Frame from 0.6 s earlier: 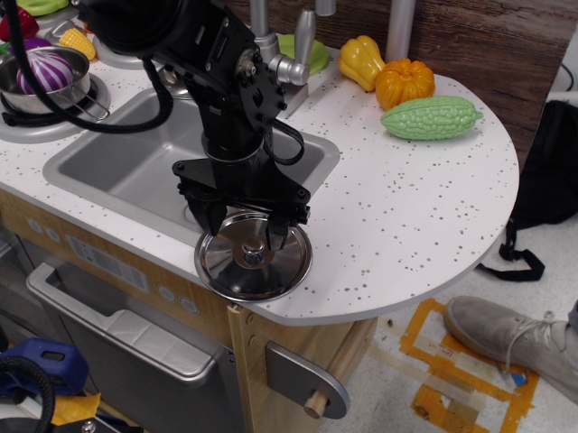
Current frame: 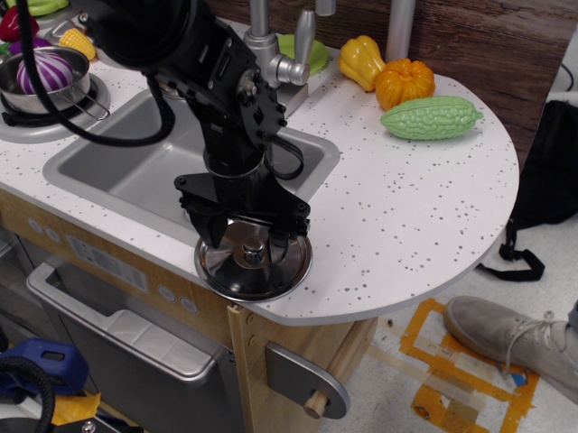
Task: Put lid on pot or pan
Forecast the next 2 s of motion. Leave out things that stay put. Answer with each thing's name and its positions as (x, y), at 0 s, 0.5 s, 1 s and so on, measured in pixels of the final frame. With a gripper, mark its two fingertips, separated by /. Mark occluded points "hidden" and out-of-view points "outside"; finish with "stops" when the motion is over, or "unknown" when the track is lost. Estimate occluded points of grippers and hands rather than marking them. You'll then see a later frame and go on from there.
round steel lid: (254, 256) (254, 256) (255, 253) (243, 222) (231, 190)
black gripper: (215, 247)/(276, 262) (223, 256)/(279, 269) (241, 261)/(263, 265) (229, 228)/(249, 234) (217, 196)/(236, 202)

